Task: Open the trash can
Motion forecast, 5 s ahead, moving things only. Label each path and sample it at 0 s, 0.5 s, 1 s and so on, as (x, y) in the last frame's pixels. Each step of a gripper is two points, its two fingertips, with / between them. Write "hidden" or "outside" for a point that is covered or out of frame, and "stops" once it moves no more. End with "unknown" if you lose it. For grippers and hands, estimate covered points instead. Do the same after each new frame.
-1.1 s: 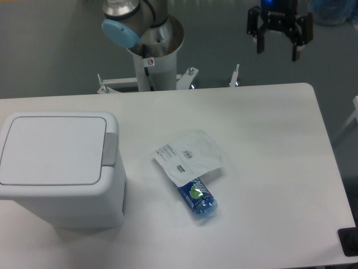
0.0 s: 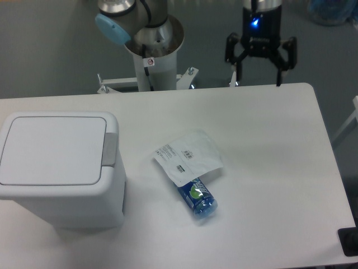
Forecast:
white trash can lid: (53, 150) (53, 150) (53, 150) (53, 150) (53, 150) (53, 150) (53, 150) (53, 150) (48, 148) (10, 127) (8, 132)
gripper: (279, 85)/(241, 81) (249, 102)/(208, 103) (205, 126)/(163, 128) (175, 135)/(131, 133) (159, 147)/(116, 145) (155, 154)/(113, 152) (154, 157)/(112, 154) (154, 159)/(113, 157) (154, 159)/(113, 157) (155, 161)/(114, 159) (155, 151)/(111, 149)

